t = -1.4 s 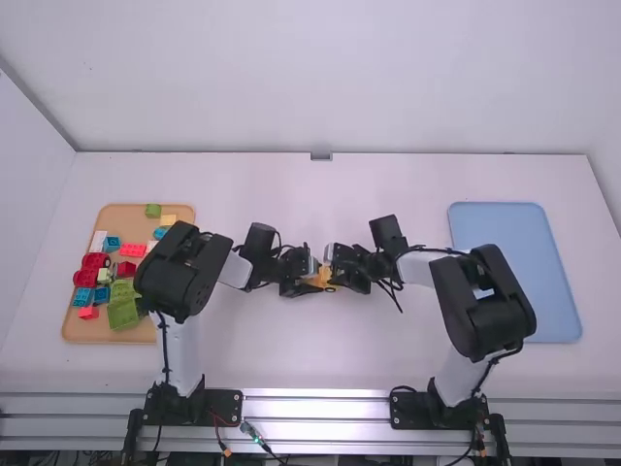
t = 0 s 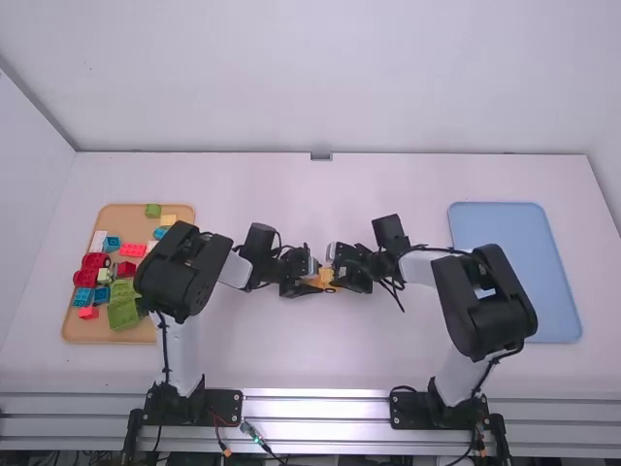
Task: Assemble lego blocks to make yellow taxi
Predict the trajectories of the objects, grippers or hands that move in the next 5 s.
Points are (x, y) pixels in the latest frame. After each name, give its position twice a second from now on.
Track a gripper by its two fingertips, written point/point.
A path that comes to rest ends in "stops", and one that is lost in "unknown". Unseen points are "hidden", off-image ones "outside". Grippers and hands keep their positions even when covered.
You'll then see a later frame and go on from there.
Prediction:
robot's left gripper: (322, 269)/(322, 289) (322, 269)/(322, 289) (322, 269)/(322, 290) (322, 269)/(322, 290) (322, 269)/(322, 290) (320, 263)/(321, 298) (266, 243)/(278, 274) (197, 200)/(228, 216) (153, 166)/(192, 162) (143, 193)/(179, 179) (157, 199)/(181, 181)
robot's right gripper: (330, 283)/(332, 266) (326, 267)/(326, 265) (327, 274)/(327, 274) (326, 276)/(326, 276) (334, 263)/(335, 249) (346, 250)/(358, 214) (347, 237)/(360, 200) (346, 227)/(360, 190) (344, 215)/(361, 178) (342, 207)/(363, 173) (341, 207)/(363, 173)

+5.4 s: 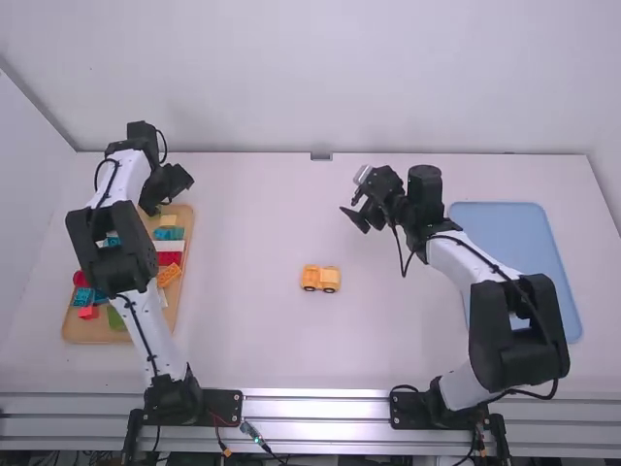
light yellow curved brick: (168, 220) (168, 220) hidden hidden hidden hidden hidden hidden hidden hidden (275, 278)
robot's left gripper: (159, 210)/(186, 188) (159, 224)/(175, 203) (164, 225)/(174, 208) (168, 229)/(175, 215) (168, 227)/(172, 218) (160, 231)/(163, 222) (210, 239)/(214, 230) (271, 269)/(275, 259) (277, 282)/(279, 272) (278, 294)/(282, 263) (266, 240)/(291, 211)
robot's right gripper: (341, 207)/(363, 173) (341, 208)/(363, 174) (341, 208)/(363, 175) (341, 209)/(363, 177) (341, 209)/(364, 177) (341, 212)/(364, 180) (342, 213)/(363, 181) (359, 208)/(384, 178) stops

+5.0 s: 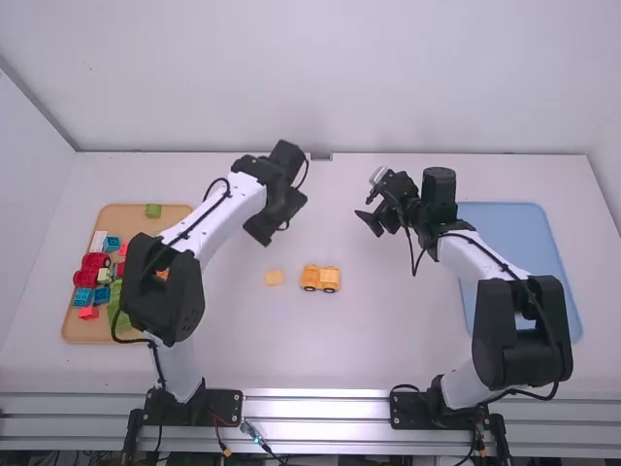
light yellow curved brick: (275, 278) (275, 278) (275, 278) (275, 278) (275, 278) (275, 278) (277, 268) (291, 262) (302, 265) (307, 271) (308, 271)
robot's left gripper: (266, 240)/(291, 211) (272, 162)/(301, 192) (271, 207)/(268, 243) (277, 244)/(279, 277) (275, 264)/(279, 287) (277, 274)/(278, 285) (277, 272)/(278, 282) (292, 255)/(292, 265) (310, 264)/(309, 274) (309, 267)/(308, 277) (315, 270)/(313, 280)
robot's right gripper: (356, 211)/(379, 180) (357, 211)/(379, 179) (356, 208)/(379, 176) (356, 207)/(379, 175) (356, 207)/(379, 175) (355, 208)/(378, 175) (349, 212)/(370, 178) (341, 263)/(347, 225) (330, 286)/(336, 247) (322, 300)/(326, 263) (321, 291)/(324, 260)

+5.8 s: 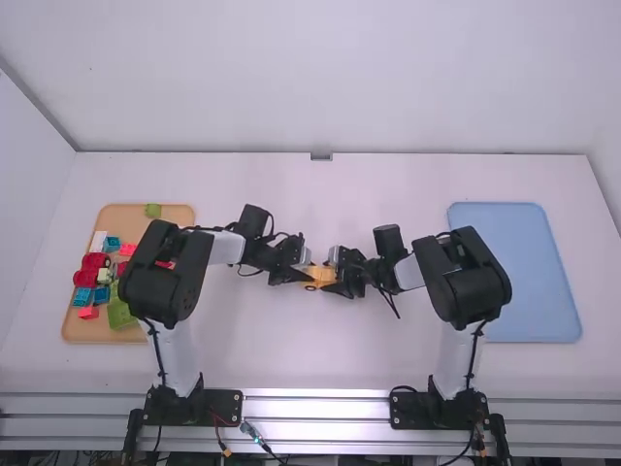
robot's left gripper: (315, 269)/(314, 279) (319, 267)/(318, 277) (319, 270)/(318, 280) (318, 258)/(318, 278) (322, 267)/(322, 267) (324, 272)/(324, 272) (312, 256)/(312, 262) (275, 197)/(299, 230) (199, 217)/(242, 218) (147, 255)/(188, 246) (159, 262)/(185, 270)
robot's right gripper: (322, 287)/(324, 266) (325, 286)/(327, 266) (325, 287)/(327, 266) (325, 287)/(327, 266) (325, 287)/(326, 266) (327, 285)/(329, 264) (324, 288)/(325, 267) (326, 291)/(332, 258) (348, 268)/(359, 229) (350, 250)/(364, 210) (354, 238)/(371, 200)

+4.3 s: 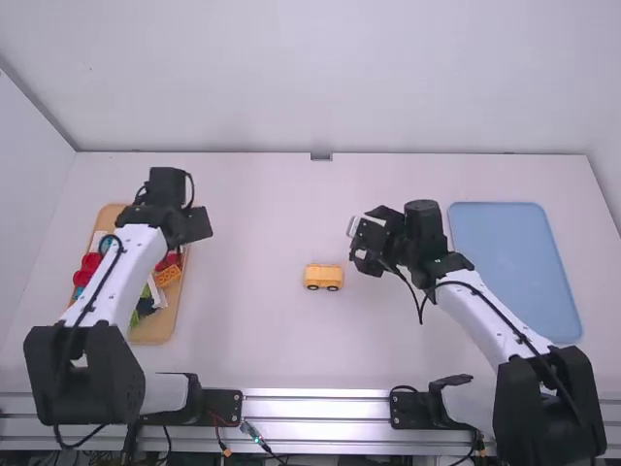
orange lego brick: (168, 275) (168, 275) (168, 275) (168, 275) (168, 275) (168, 275) (169, 275) (177, 261) (218, 232) (296, 211) (319, 203)
robot's left gripper: (158, 237)/(200, 226) (150, 262)/(189, 267) (156, 264)/(172, 274) (159, 272)/(173, 283) (158, 272)/(172, 284) (163, 275)/(175, 286) (168, 282)/(172, 286) (173, 272)/(180, 276) (221, 240)/(224, 247) (298, 205)/(298, 216) (329, 204)/(330, 214)
robot's right gripper: (351, 255)/(364, 215) (351, 242)/(366, 203) (358, 232)/(378, 195) (360, 231)/(380, 194) (360, 230)/(380, 193) (360, 230)/(380, 193) (360, 230)/(380, 193) (358, 231)/(378, 193) (341, 216)/(361, 177) (327, 225)/(332, 183) (328, 217)/(327, 188)

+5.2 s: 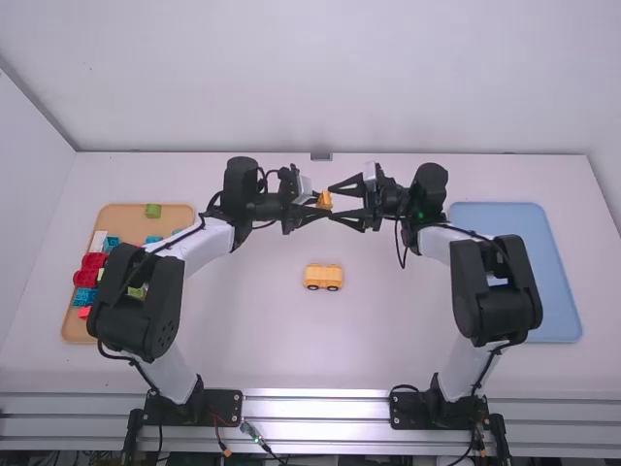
orange lego brick: (324, 201) (325, 203) (326, 205) (328, 210) (330, 215) (311, 232) (290, 252) (272, 275) hidden (277, 276) (277, 276)
robot's left gripper: (328, 200)/(330, 210) (330, 202)/(331, 213) (331, 204)/(332, 214) (327, 197)/(332, 233) (286, 212)/(306, 238) (201, 178)/(239, 201) (136, 208)/(182, 210) (140, 209)/(182, 208) (140, 208)/(182, 207) (143, 210)/(185, 209) (207, 214)/(232, 240)
robot's right gripper: (330, 216)/(329, 191) (327, 216)/(326, 193) (325, 207)/(325, 201) (328, 196)/(329, 188) (330, 208)/(335, 202) (307, 223)/(311, 216) (275, 256)/(276, 247) (267, 275)/(267, 266) (272, 276)/(272, 266) (274, 282)/(278, 247) (307, 225)/(320, 188)

